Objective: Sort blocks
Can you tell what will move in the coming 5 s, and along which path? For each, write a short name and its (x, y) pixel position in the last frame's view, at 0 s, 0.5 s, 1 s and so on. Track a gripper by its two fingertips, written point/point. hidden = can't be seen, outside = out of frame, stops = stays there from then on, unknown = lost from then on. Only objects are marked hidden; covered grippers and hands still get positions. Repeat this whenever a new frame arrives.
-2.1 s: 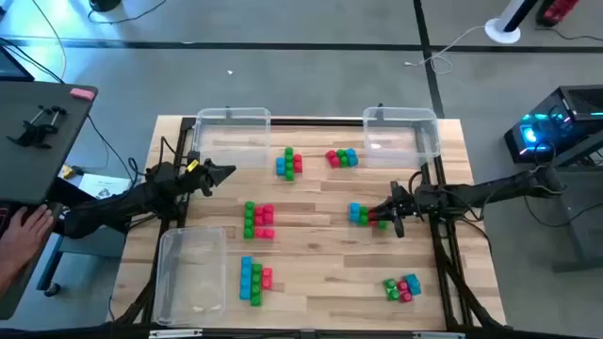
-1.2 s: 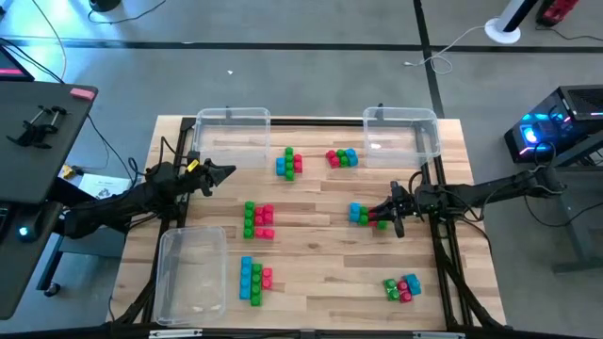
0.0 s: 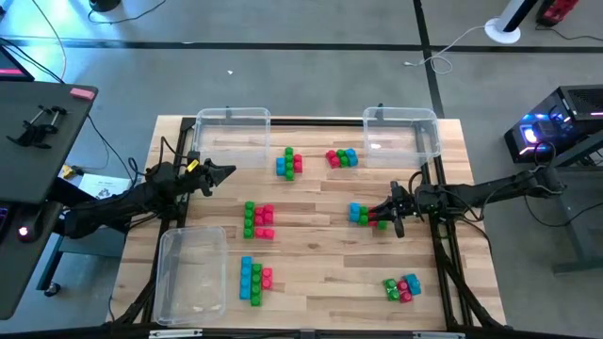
robot's left gripper: (237, 169)/(237, 169) (237, 169)/(237, 169) (226, 149)/(226, 149) (241, 136)/(241, 136) (287, 160)/(287, 160) (265, 178)/(265, 181) (238, 192)/(250, 195) (240, 203)/(253, 205) (237, 203)/(250, 206) (241, 210)/(255, 212) (245, 214)/(255, 215)
robot's right gripper: (369, 213)/(369, 213) (369, 213)/(369, 213) (369, 213)/(369, 213) (369, 213)/(369, 213) (369, 194)/(369, 194) (373, 154)/(373, 154) (349, 158)/(350, 157) (347, 161)/(353, 157) stops

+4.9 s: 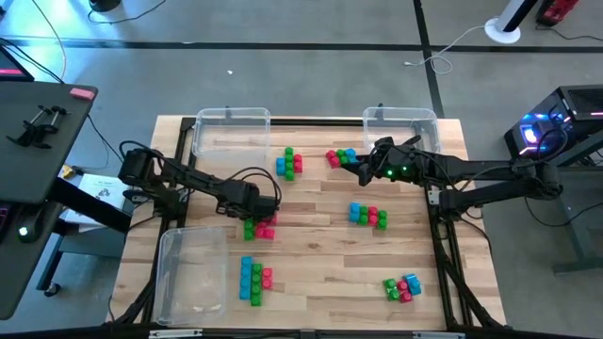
long green block: (249, 221) (249, 207) (209, 243) (197, 276) stops
robot's left gripper: (243, 214)/(255, 216) (250, 198)/(255, 200) (216, 235)/(220, 237) (183, 278)/(195, 283) (226, 218)/(233, 221) (281, 166)/(292, 170) (290, 173)/(302, 177) (288, 172)/(301, 175) (284, 176)/(297, 177) (284, 178)/(297, 179) (285, 169)/(298, 170)
robot's right gripper: (348, 162)/(355, 158) (349, 164)/(356, 159) (350, 161)/(358, 157) (350, 161)/(358, 157) (342, 169)/(347, 165) (340, 167)/(343, 163) (340, 163)/(344, 159) (341, 164)/(344, 159) (341, 167)/(345, 162) stops

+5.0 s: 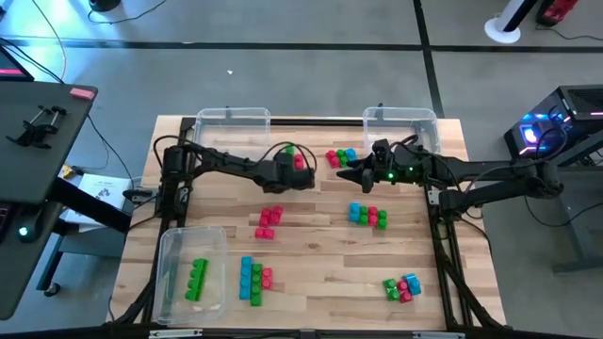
long green block: (289, 161) (290, 161) (299, 164) (284, 195) (231, 253) (196, 275) (217, 284) stops
small red block: (299, 162) (299, 160) (311, 163) stops
robot's left gripper: (284, 170)/(297, 171) (285, 171)/(296, 172) (292, 178)/(297, 180) (274, 197)/(277, 202) (208, 269)/(211, 273) (172, 278)/(178, 284) (196, 261)/(206, 269) (263, 200)/(267, 215) (303, 194)/(306, 208) (313, 188)/(317, 201) (314, 193)/(318, 206)
robot's right gripper: (341, 170)/(346, 164) (342, 170)/(346, 165) (342, 170)/(346, 165) (342, 166)/(346, 161) (342, 163)/(347, 158) (343, 158)/(348, 153) (343, 159)/(348, 154) (341, 184)/(342, 180) (377, 221)/(385, 217) (394, 206)/(395, 206) (390, 204)/(390, 204)

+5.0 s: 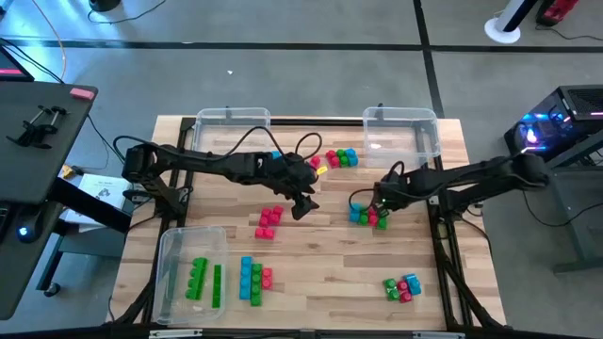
small green block: (382, 220) (378, 241) (377, 248) hidden hidden hidden (308, 203) (253, 233) (217, 255) (210, 254) (200, 282)
robot's left gripper: (314, 193)/(318, 206) (314, 195)/(318, 208) (314, 195)/(317, 208) (314, 194)/(317, 208) (317, 194)/(319, 208) (290, 148)/(291, 164) (252, 174)/(256, 187) (244, 172)/(252, 184) (242, 165)/(242, 183) (233, 162)/(232, 179) (238, 161)/(239, 178)
robot's right gripper: (390, 204)/(390, 204) (382, 226)/(382, 226) (376, 243)/(376, 243) (378, 251)/(389, 250) (373, 250)/(382, 249) (364, 228)/(365, 228) (304, 205)/(304, 205) (252, 234)/(252, 234) (216, 254)/(216, 254) (210, 256)/(211, 252) (218, 262)/(218, 246)

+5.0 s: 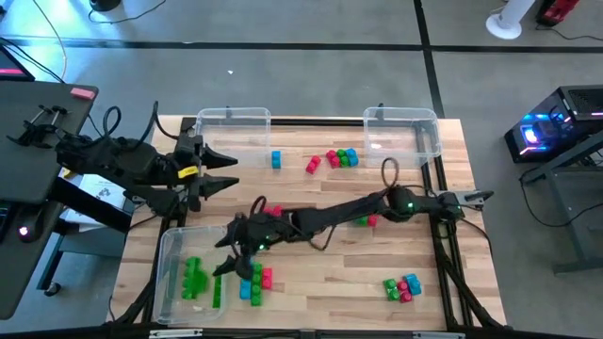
small green block: (391, 289) (391, 289) (391, 289) (391, 289) (391, 289) (390, 292) (389, 293) (379, 288) (328, 257) (267, 245) (218, 247)
robot's left gripper: (238, 161)/(239, 178) (249, 166)/(251, 183) (261, 176)/(265, 193) (271, 183)/(275, 201) (271, 183)/(275, 201) (271, 183)/(275, 201) (271, 183)/(275, 201) (274, 179)/(277, 198) (236, 149)/(231, 168) (233, 157)/(225, 177) (230, 147)/(225, 167)
robot's right gripper: (218, 262)/(218, 246) (306, 262)/(303, 249) (377, 275)/(381, 264) (387, 283)/(395, 277) (388, 284)/(397, 280) (379, 287)/(387, 282) (385, 291)/(393, 285) (387, 290)/(389, 288) (330, 250)/(330, 250) (250, 241)/(250, 241) (209, 242)/(209, 242)

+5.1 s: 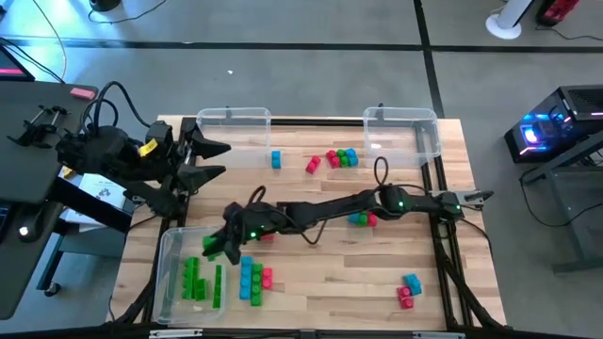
long green block: (256, 284) (256, 284) (256, 284) (256, 284) (256, 284) (256, 284) (256, 284) (266, 276) (269, 272) stops
small red block: (267, 278) (267, 278) (267, 278) (267, 278) (267, 278) (267, 278) hidden (277, 277) stops
robot's left gripper: (230, 147)/(225, 167) (231, 147)/(226, 166) (232, 148)/(227, 167) (254, 164)/(254, 182) (272, 221)/(273, 237) (253, 277)/(253, 277) (255, 281)/(255, 281) (268, 270)/(268, 270) (275, 257)/(275, 257) (264, 267)/(268, 269) (264, 258)/(277, 264)
robot's right gripper: (207, 241)/(207, 241) (202, 246)/(204, 236) (269, 232)/(269, 218) (354, 244)/(358, 233) (362, 251)/(368, 244) (359, 246)/(365, 238) (359, 244)/(365, 236) stops

